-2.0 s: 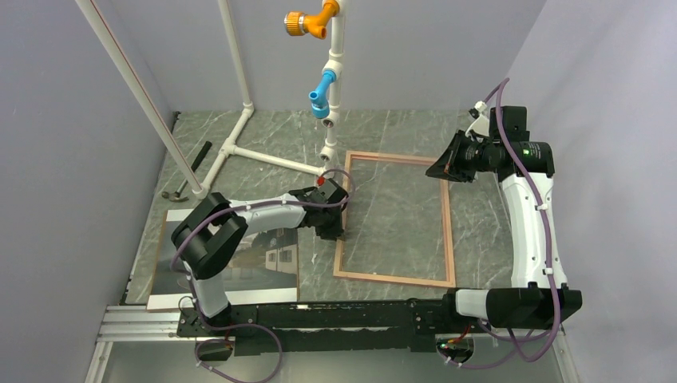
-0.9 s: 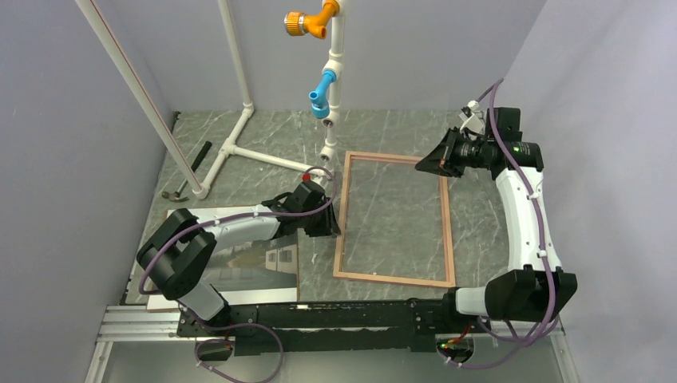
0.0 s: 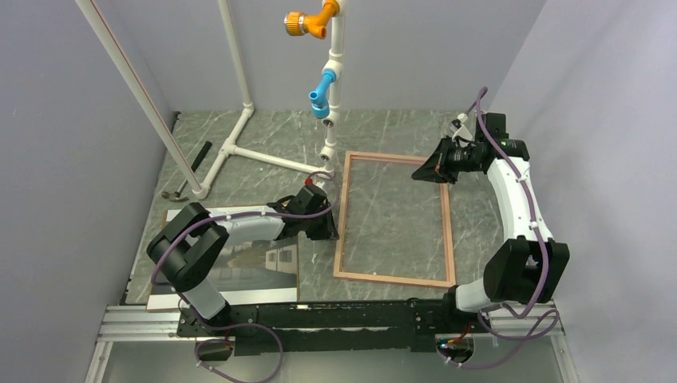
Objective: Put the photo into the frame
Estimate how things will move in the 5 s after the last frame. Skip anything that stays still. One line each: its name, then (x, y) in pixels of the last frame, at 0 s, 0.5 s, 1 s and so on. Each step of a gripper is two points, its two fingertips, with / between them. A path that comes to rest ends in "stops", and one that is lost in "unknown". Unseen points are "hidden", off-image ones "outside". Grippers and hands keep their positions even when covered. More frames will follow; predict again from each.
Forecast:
robot's right gripper: (413, 176)/(414, 176) (413, 170)/(413, 171) (411, 174)/(411, 175) (411, 179)/(412, 179) (411, 180)/(411, 180) (410, 179)/(410, 179) (408, 178)/(409, 178) (405, 175)/(405, 175) (409, 177)/(410, 177) (414, 183)/(414, 183) (413, 190)/(415, 191)

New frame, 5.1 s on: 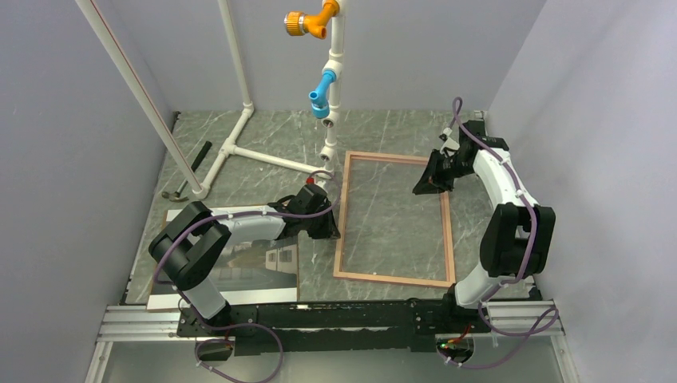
robot's right gripper: (413, 191)/(415, 192) (411, 192)/(421, 197) (406, 191)/(429, 202) (412, 194)/(439, 204) (416, 201)/(445, 210) (415, 205)/(444, 211) (417, 209)/(448, 214) (422, 211)/(453, 215) (419, 210)/(449, 215) (422, 200)/(450, 211) (431, 209)/(456, 225)

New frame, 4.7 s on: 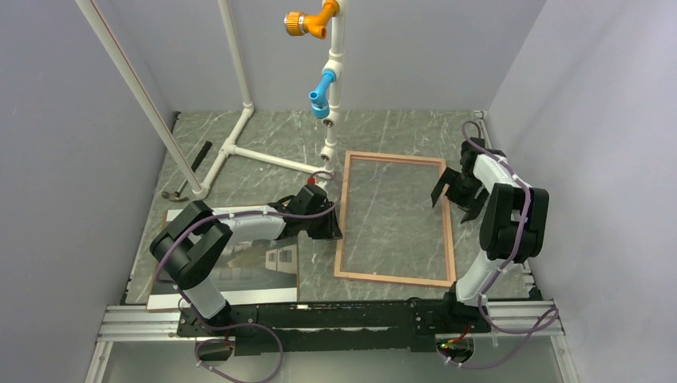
robot's left gripper: (334, 236)/(342, 236) (331, 237)/(349, 237) (330, 237)/(348, 237) (330, 237)/(348, 236) (330, 237)/(347, 236) (331, 237)/(345, 236) (331, 237)/(345, 236) (331, 237)/(344, 236) (330, 236)/(344, 236) (338, 225)/(351, 227) (342, 227)/(354, 229)
robot's right gripper: (434, 206)/(461, 221) (426, 210)/(449, 226) (432, 215)/(440, 221) (438, 216)/(439, 216) (438, 207)/(452, 216) (427, 214)/(444, 223) (437, 217)/(443, 220) (443, 217)/(444, 218) (455, 212)/(455, 212) (443, 203)/(461, 214) (435, 205)/(458, 221)

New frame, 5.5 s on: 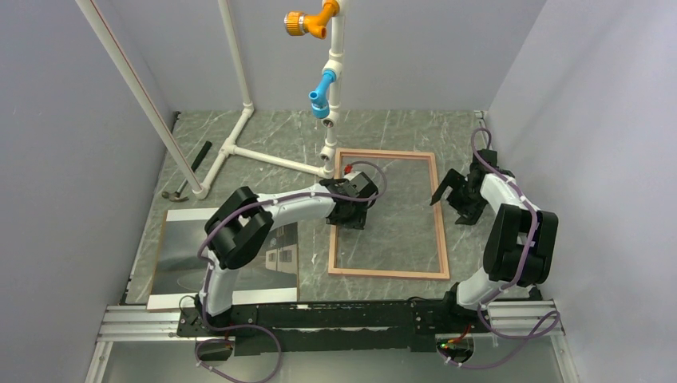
robot's left gripper: (338, 224)/(357, 226) (338, 225)/(363, 228) (347, 226)/(370, 228) (347, 226)/(370, 228) (349, 226)/(371, 229) (348, 226)/(370, 229) (348, 227)/(370, 229) (350, 226)/(372, 229) (351, 227)/(372, 229) (346, 211)/(369, 213) (309, 233)/(325, 230)
robot's right gripper: (433, 204)/(456, 221) (431, 205)/(455, 222) (425, 205)/(447, 223) (426, 205)/(447, 223) (427, 205)/(447, 224) (428, 195)/(446, 212) (425, 192)/(440, 207) (425, 201)/(437, 214) (432, 198)/(433, 199) (436, 183)/(437, 183) (433, 178)/(433, 178)

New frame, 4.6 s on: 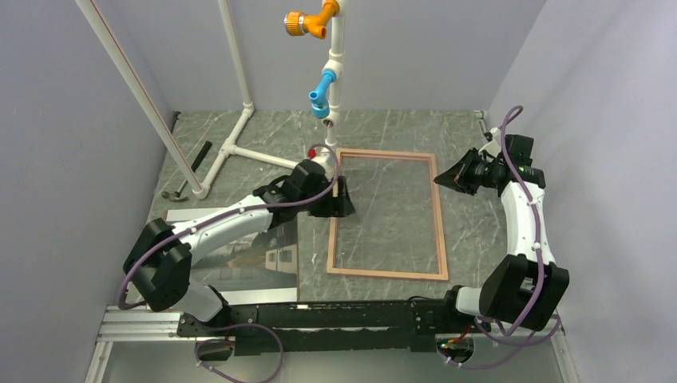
clear plastic sheet: (394, 207) (390, 207) (387, 207) (385, 207) (384, 206) stops
robot's left gripper: (333, 210)/(354, 210) (313, 233)/(327, 231) (321, 232)/(331, 230) (324, 231)/(333, 229) stops
robot's right gripper: (436, 179)/(436, 180) (430, 179)/(431, 179) (423, 178)/(423, 178) (418, 178)/(418, 178) (416, 176)/(416, 176) (411, 172)/(412, 172) (413, 174)/(413, 174) (414, 174)/(414, 174) (412, 173)/(412, 173) (410, 170)/(410, 171) (404, 171)/(404, 171)

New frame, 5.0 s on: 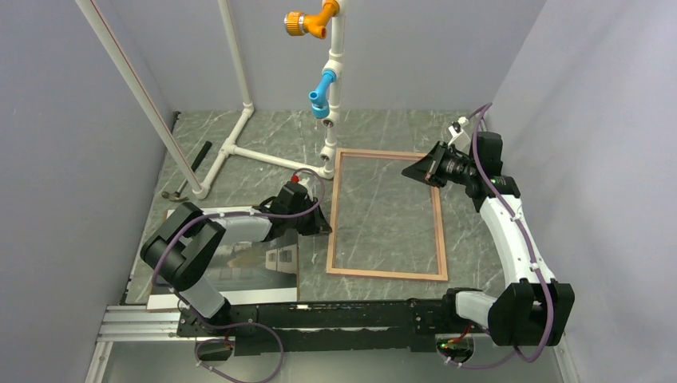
robot's right gripper: (404, 171)/(404, 171) (404, 178)/(404, 178) (406, 181)/(406, 181) (414, 188)/(414, 188) (414, 189)/(414, 189) (415, 186)/(415, 186) (416, 191)/(416, 191) (417, 195)/(418, 195) (416, 200)/(416, 200) (417, 205)/(417, 205) (407, 207)/(423, 218)

